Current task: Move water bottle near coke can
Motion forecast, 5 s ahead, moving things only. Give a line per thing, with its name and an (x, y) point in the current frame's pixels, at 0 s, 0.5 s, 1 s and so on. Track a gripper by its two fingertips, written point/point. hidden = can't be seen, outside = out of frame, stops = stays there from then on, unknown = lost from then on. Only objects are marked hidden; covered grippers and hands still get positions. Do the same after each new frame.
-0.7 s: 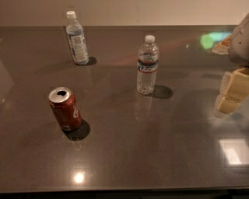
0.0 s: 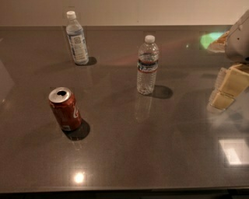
clear water bottle with red-edged label: (147, 67) (147, 67) (147, 67) (147, 67) (147, 67) (147, 65) (145, 64) (135, 67) (126, 71) (109, 83) (100, 89)
robot gripper with yellow fingers: (211, 109)/(209, 49) (191, 100)/(193, 44) (172, 91)/(181, 38) (161, 81)/(173, 35) (151, 73)/(165, 35) (145, 66)/(153, 44) (140, 61)/(146, 46) (132, 65)/(136, 49) (123, 70)/(126, 51) (106, 83)/(111, 62) (96, 89)/(101, 68)

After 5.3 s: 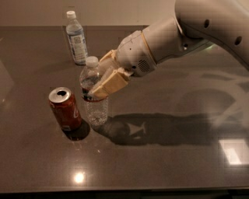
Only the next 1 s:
robot gripper with yellow fingers: (91, 93)/(95, 72) (89, 96)/(93, 72) (87, 94)/(91, 68)

